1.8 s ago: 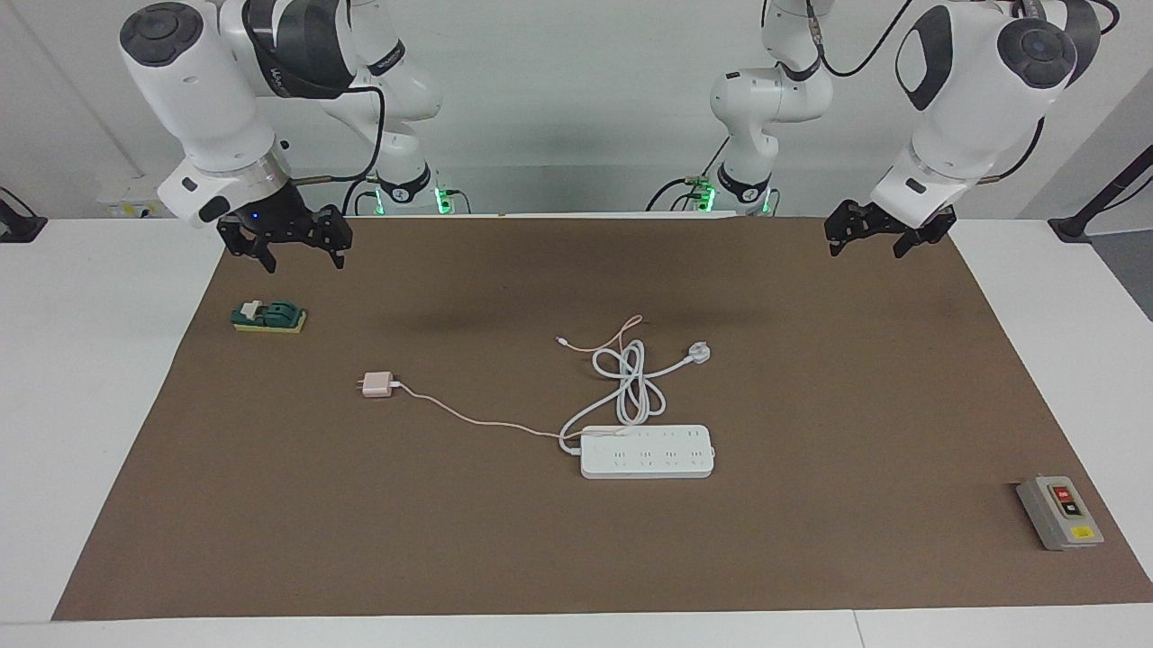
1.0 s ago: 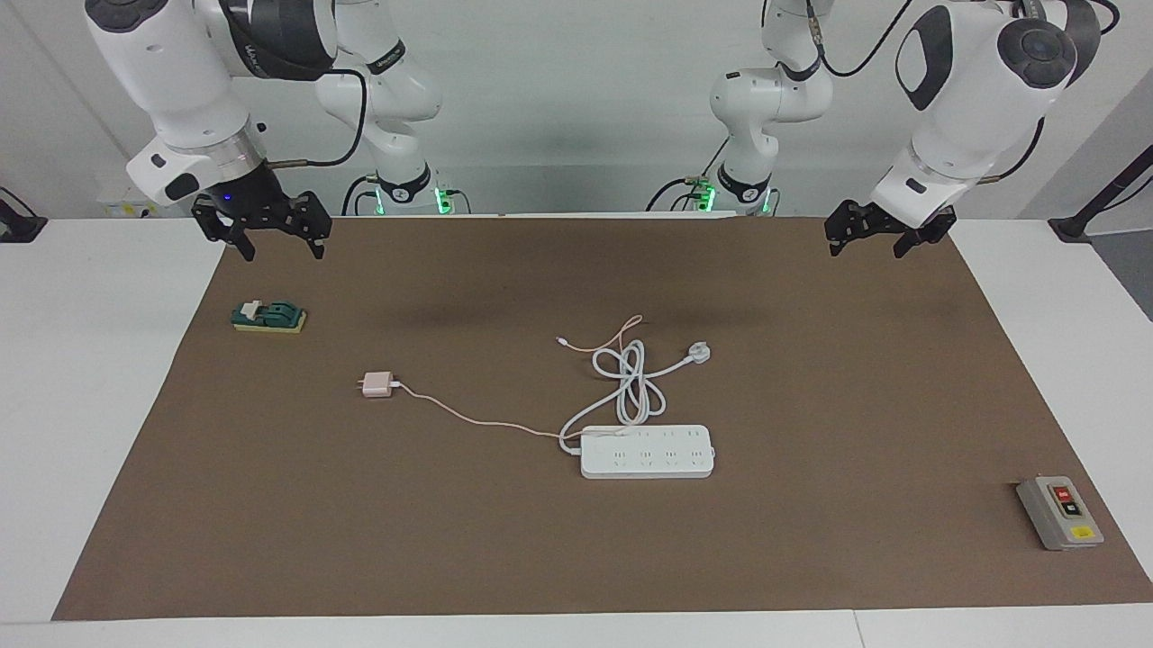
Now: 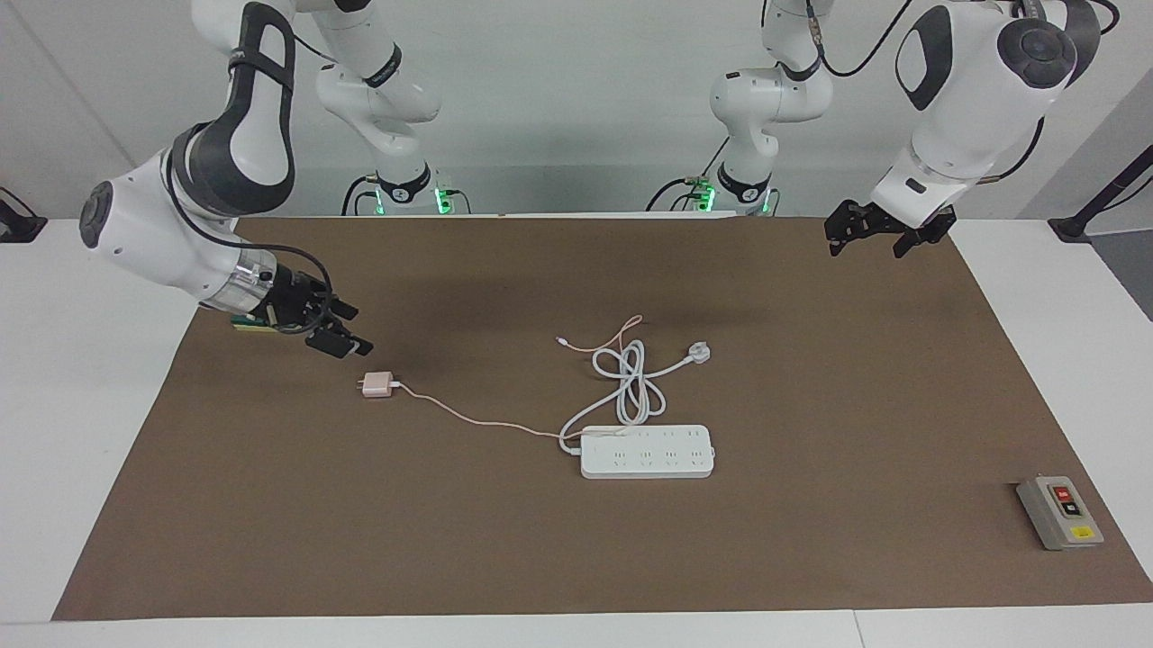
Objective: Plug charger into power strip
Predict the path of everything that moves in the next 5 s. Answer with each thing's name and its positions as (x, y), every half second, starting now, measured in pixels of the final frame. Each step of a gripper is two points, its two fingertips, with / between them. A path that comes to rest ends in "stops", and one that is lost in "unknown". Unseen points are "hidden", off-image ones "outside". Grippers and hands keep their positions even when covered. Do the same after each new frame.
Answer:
pink charger: (377, 383) (377, 383) (377, 383) (377, 383) (378, 387) (378, 389) (418, 384) (526, 361) (635, 332) stops
robot's left gripper: (837, 250)/(896, 251) (837, 250)/(896, 251) (837, 250)/(896, 251) (837, 250)/(896, 251) (837, 250)/(896, 251) (837, 250)/(896, 251) (837, 250)/(896, 251) (837, 250)/(896, 251) (837, 250)/(896, 251) (834, 250)/(891, 253) (806, 253)/(834, 271)
robot's right gripper: (352, 312)/(368, 343) (369, 346)/(375, 388) (377, 361)/(379, 404) (375, 367)/(379, 408) (377, 373)/(381, 409) (381, 384)/(383, 405) (420, 380)/(423, 404) (528, 351)/(532, 378) (633, 321)/(641, 347) stops

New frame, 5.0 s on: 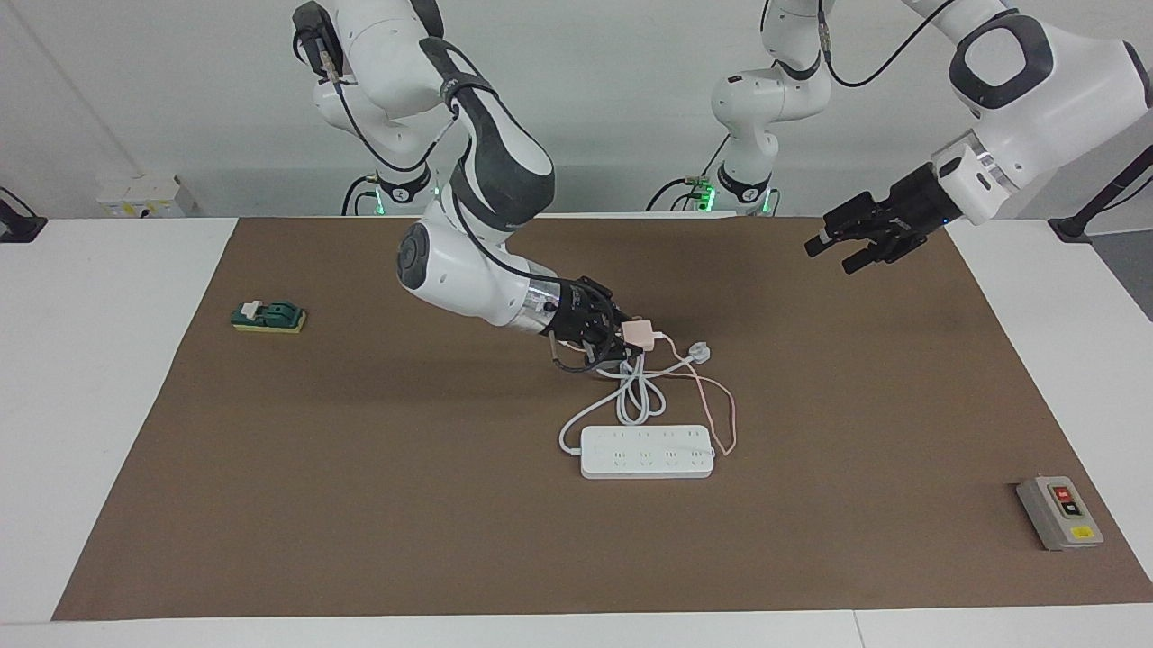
robot's left gripper: (806, 253)/(834, 271) (803, 284)/(806, 306) (753, 319)/(751, 337) (707, 308)/(702, 334) (670, 299)/(670, 331) (648, 307)/(652, 340) (640, 313)/(643, 342) (635, 313)/(639, 342) (631, 323)/(635, 344) stops

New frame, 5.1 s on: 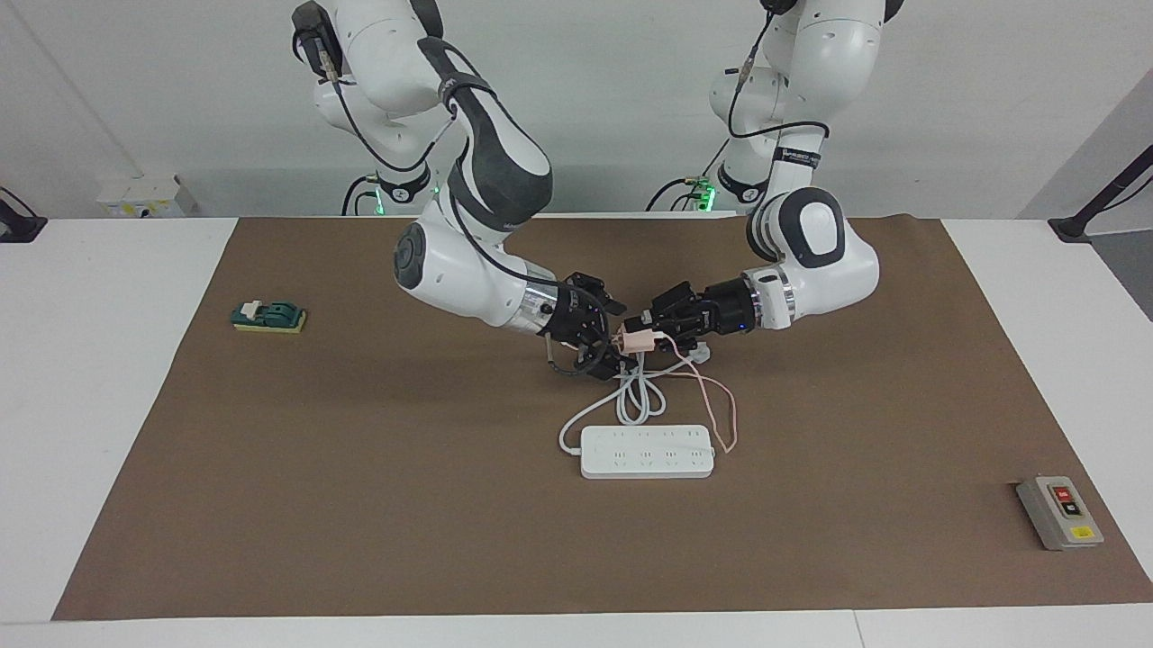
pink charger: (638, 340) (685, 347) (729, 363) (745, 373) (730, 399) (715, 423) (710, 424) (697, 419) stops
robot's left gripper: (647, 335)/(650, 347) (693, 339)/(701, 352) (723, 349)/(736, 363) (729, 383)/(741, 399) (700, 413)/(709, 428) (724, 422)/(731, 437) (715, 421)/(722, 436) (701, 418)/(707, 432) stops
robot's right gripper: (605, 323)/(611, 375) (512, 346)/(524, 393) (399, 338)/(446, 356) (316, 311)/(384, 301) (305, 240)/(372, 233) (289, 235)/(356, 231) stops

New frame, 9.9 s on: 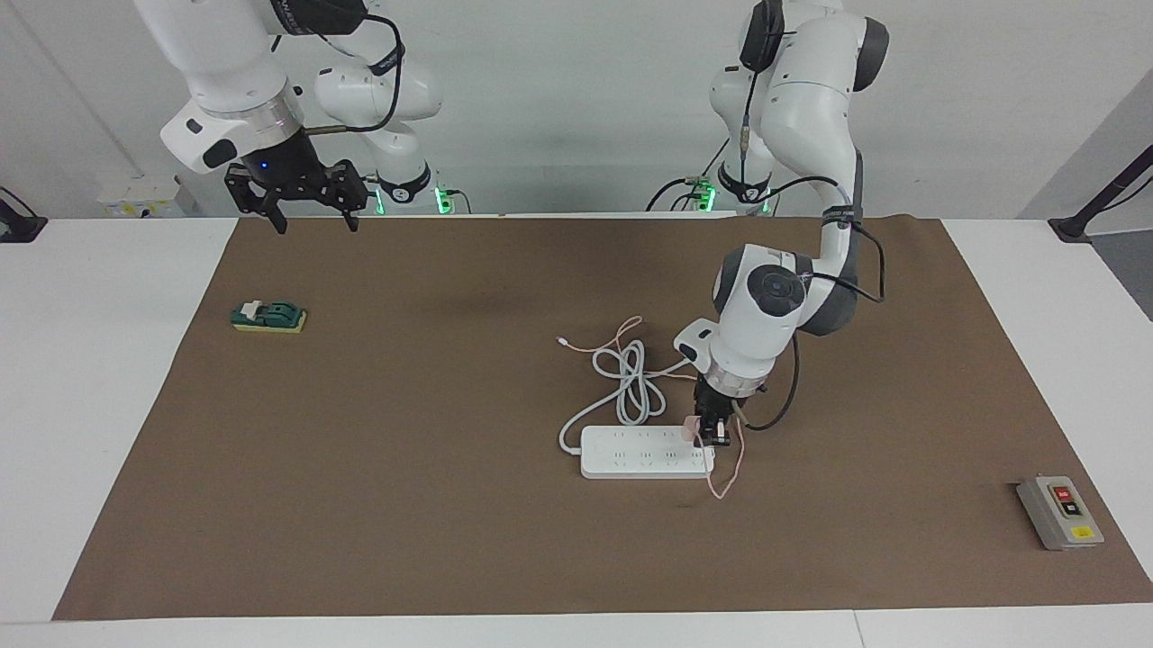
robot's left gripper: (698, 426)/(701, 442) (694, 421)/(704, 463) (802, 353)/(838, 399) (851, 268)/(914, 298) (860, 274)/(920, 275) (864, 263)/(923, 261) (868, 249)/(925, 244) (863, 241)/(919, 237) (865, 243)/(922, 238) (866, 247)/(922, 243) (858, 249)/(915, 245)

